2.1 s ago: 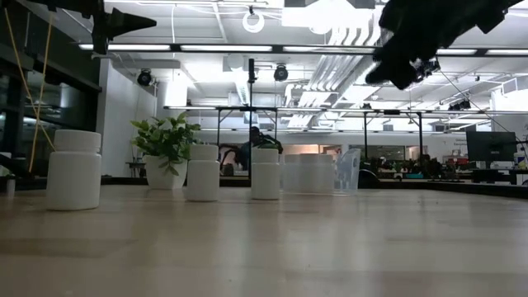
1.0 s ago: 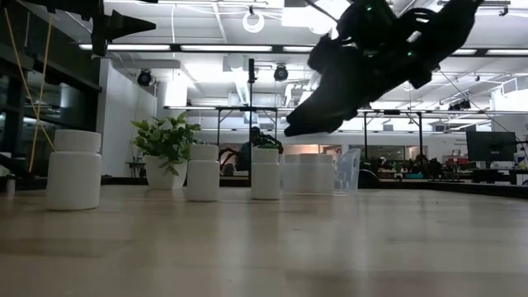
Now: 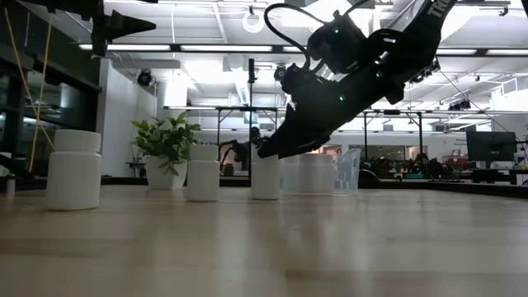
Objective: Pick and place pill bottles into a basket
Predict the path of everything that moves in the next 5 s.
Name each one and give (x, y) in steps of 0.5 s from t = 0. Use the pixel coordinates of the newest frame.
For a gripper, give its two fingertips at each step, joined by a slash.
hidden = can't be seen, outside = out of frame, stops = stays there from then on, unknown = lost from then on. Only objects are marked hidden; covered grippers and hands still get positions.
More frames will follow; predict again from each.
white pill bottle: (265, 174) (265, 174) (265, 174) (265, 174) (264, 173) (260, 167) (257, 141) (266, 68) hidden hidden hidden
robot's right gripper: (260, 153)/(266, 157) (253, 157)/(262, 163) (253, 161)/(263, 166) (254, 161)/(263, 165) (255, 161)/(261, 164) (249, 150)/(254, 154) (249, 129)/(254, 135) (258, 57)/(262, 67) outside outside outside

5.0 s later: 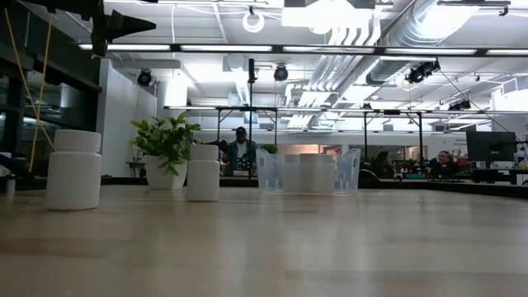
white pill bottle: hidden hidden hidden hidden (365, 24) (361, 44) (356, 77) (351, 81) (346, 71) (337, 100) (334, 132)
robot's right gripper: outside outside outside outside outside/(358, 4) (355, 20)/(362, 24) (345, 62)/(350, 65) (346, 89)/(352, 95) (343, 56)/(348, 65) (329, 89)/(334, 96) (326, 125)/(332, 130)

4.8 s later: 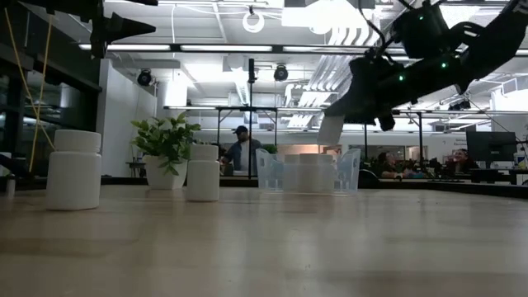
white pill bottle: (332, 125) (337, 144) (340, 159) (340, 159) (339, 157) (337, 157) (333, 159) (336, 162) (338, 166) (340, 169) (343, 173)
white pill bottle: (295, 173) (295, 173) (295, 173) (295, 173) (295, 173) (295, 173) (295, 173) (302, 173) (310, 173) (316, 173) (316, 173)
robot's right gripper: (326, 113)/(331, 119) (328, 136)/(334, 140) (331, 149)/(336, 151) (331, 149)/(336, 151) (330, 146)/(336, 148) (328, 146)/(335, 149) (325, 152)/(331, 153) (326, 154)/(332, 156) (327, 145)/(333, 146) (327, 148)/(333, 151) (324, 140)/(331, 144)

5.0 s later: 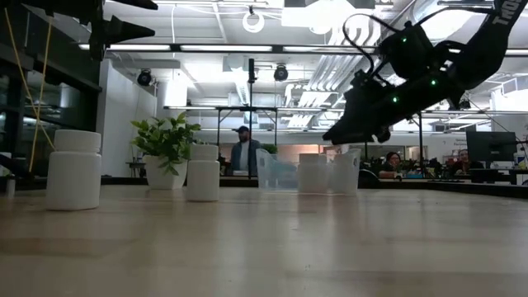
robot's left gripper: (155, 35)/(159, 7) (155, 35)/(159, 7) (155, 35)/(159, 7) (155, 35)/(159, 7) (156, 32)/(159, 6) (185, 16)/outside (183, 59)/(165, 29) (133, 106)/(79, 74) (107, 149)/(43, 136) (103, 169)/(37, 165) (113, 166)/(55, 167)
robot's right gripper: (324, 140)/(331, 144) (331, 74)/(335, 84) (372, 60)/(370, 73) (389, 63)/(387, 74) (392, 69)/(389, 80) (391, 75)/(389, 86) (391, 81)/(390, 92) (391, 86)/(390, 97) (392, 91)/(391, 102) stops

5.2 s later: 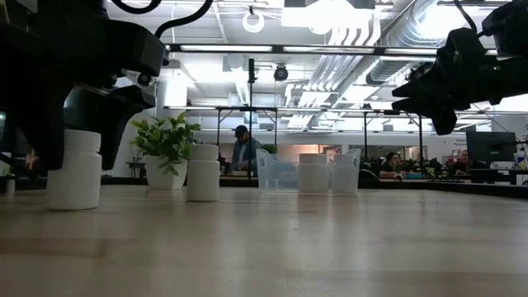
white pill bottle: (74, 170) (74, 170) (69, 169) (79, 150) (141, 93) (200, 46) hidden hidden hidden hidden hidden
robot's left gripper: (109, 167)/(57, 167) (103, 167)/(58, 167) (94, 167)/(54, 165) (92, 151)/(55, 145) (149, 105)/(132, 92) (220, 47)/(218, 26) (260, 8)/outside outside outside outside outside

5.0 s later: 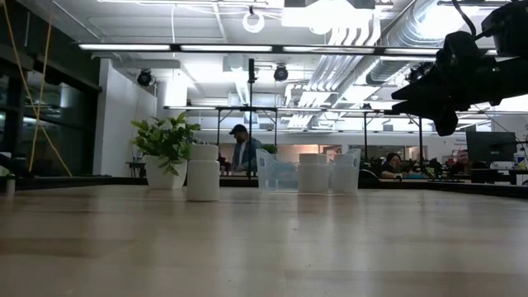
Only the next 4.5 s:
white pill bottle: hidden hidden (298, 10) (295, 58) (299, 73) (289, 102) (283, 125) (281, 141) (279, 156) (279, 162)
robot's left gripper: outside outside (294, 19)/outside (292, 62)/(298, 49) (294, 77)/(300, 70) (282, 107)/(287, 103) (280, 128)/(285, 126) (277, 141)/(282, 140) (276, 156)/(280, 155) (277, 159)/(280, 159)
robot's right gripper: (392, 98)/(392, 108) (392, 100)/(392, 109) (392, 103)/(393, 112) (392, 104)/(393, 113) (392, 105)/(393, 114) (392, 107)/(394, 116) (393, 110)/(395, 119) stops

